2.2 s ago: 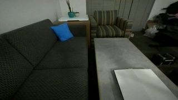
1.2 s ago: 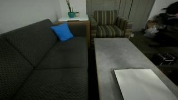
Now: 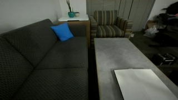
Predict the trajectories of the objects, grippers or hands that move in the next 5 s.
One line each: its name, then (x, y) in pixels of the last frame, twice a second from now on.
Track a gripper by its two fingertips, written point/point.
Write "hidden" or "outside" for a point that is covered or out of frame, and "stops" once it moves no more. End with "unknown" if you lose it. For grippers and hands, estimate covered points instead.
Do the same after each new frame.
gripper: outside outside outside (172, 27)/(155, 27) (158, 33)/(144, 33) (157, 33)/(143, 33) (143, 42)/(131, 42) (129, 53)/(118, 53) (124, 56)/(114, 57) (124, 57)/(114, 58) (119, 67)/(109, 67)

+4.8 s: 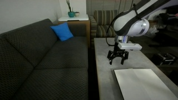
gripper: (121, 64)/(111, 64) (119, 66)/(109, 66) (120, 66)/(109, 67) (121, 65)/(110, 67) (124, 71)/(113, 71) (125, 74)/(113, 75) (126, 74)/(115, 78) (127, 72)/(116, 78) (131, 73)/(121, 78) (129, 76)/(117, 80) (128, 78)/(116, 81)

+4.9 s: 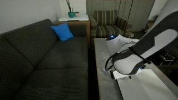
hardcover book with yellow spine: (143, 86) (143, 86) (144, 86) (146, 86) (147, 86) (150, 85) (152, 85) (154, 85) (157, 84) (160, 83) (161, 82)
gripper: (129, 77)/(117, 81) (126, 79)/(115, 83) (130, 79)/(118, 84) (132, 79)/(121, 85) (133, 80)/(121, 86) (135, 82)/(123, 88) (137, 80)/(126, 86) (136, 73)/(126, 80) (140, 67)/(130, 74) (145, 66)/(133, 72) (151, 65)/(138, 70)

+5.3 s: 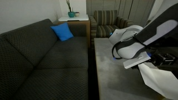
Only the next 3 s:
hardcover book with yellow spine: (162, 82) (163, 83) (164, 83) (165, 84) (166, 84) stops
gripper: (154, 65)/(141, 70) (161, 65)/(147, 70) (168, 62)/(153, 68) (175, 65)/(160, 72) outside (173, 74)/(157, 77) (150, 59)/(137, 62)

